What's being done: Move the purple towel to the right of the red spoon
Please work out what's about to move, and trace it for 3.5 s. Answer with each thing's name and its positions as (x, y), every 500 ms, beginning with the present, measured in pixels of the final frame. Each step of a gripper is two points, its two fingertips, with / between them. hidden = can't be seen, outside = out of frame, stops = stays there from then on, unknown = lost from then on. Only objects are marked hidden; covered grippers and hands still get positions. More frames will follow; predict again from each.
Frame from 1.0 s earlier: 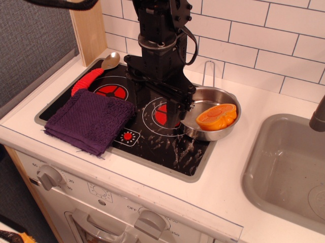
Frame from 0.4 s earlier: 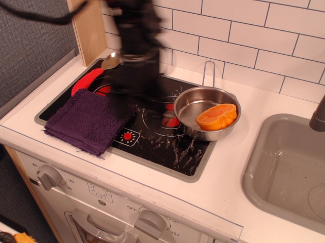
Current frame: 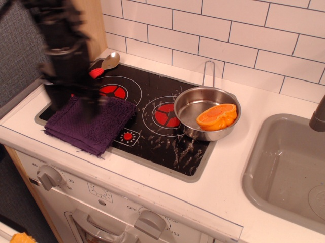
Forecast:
purple towel: (90, 121) (94, 121) (111, 111) (129, 91) (139, 81) (144, 81) stops
black robot gripper: (58, 108)/(91, 120) (57, 115)/(87, 127) (76, 103)/(106, 117) (95, 84)/(123, 95) (107, 74)/(135, 84) (109, 65)/(138, 74) (108, 51)/(137, 58) (108, 51)/(137, 58)

